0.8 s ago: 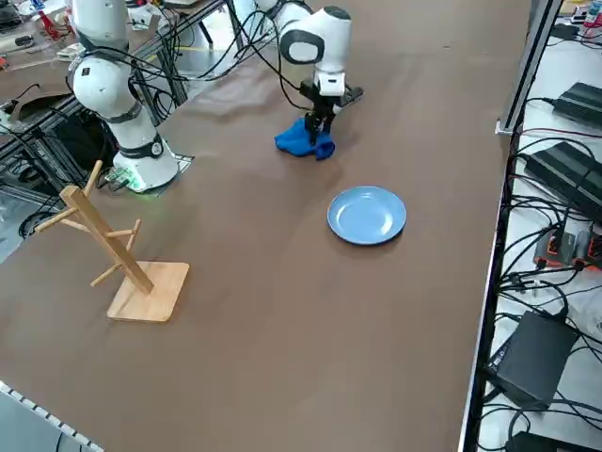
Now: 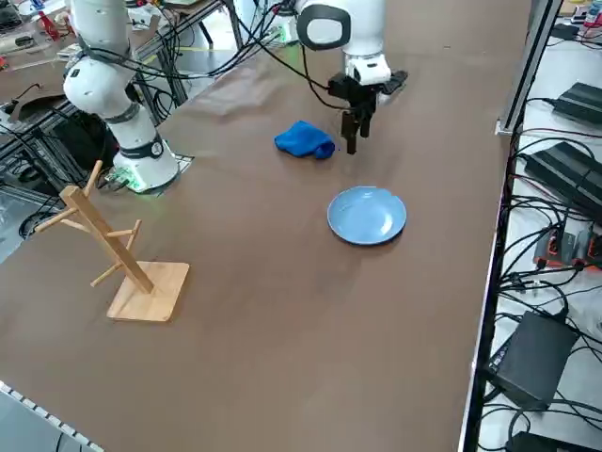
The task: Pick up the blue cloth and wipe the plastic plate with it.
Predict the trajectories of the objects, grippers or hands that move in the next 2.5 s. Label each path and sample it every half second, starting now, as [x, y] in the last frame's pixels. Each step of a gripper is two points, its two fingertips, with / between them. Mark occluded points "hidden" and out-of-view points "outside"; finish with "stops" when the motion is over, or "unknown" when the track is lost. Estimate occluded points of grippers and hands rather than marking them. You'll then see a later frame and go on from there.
gripper: [351, 153]/[365, 136] [351, 158]/[365, 140] [338, 112]/[357, 95] [310, 80]/[334, 64] [318, 58]/[338, 39] [317, 56]/[338, 37]

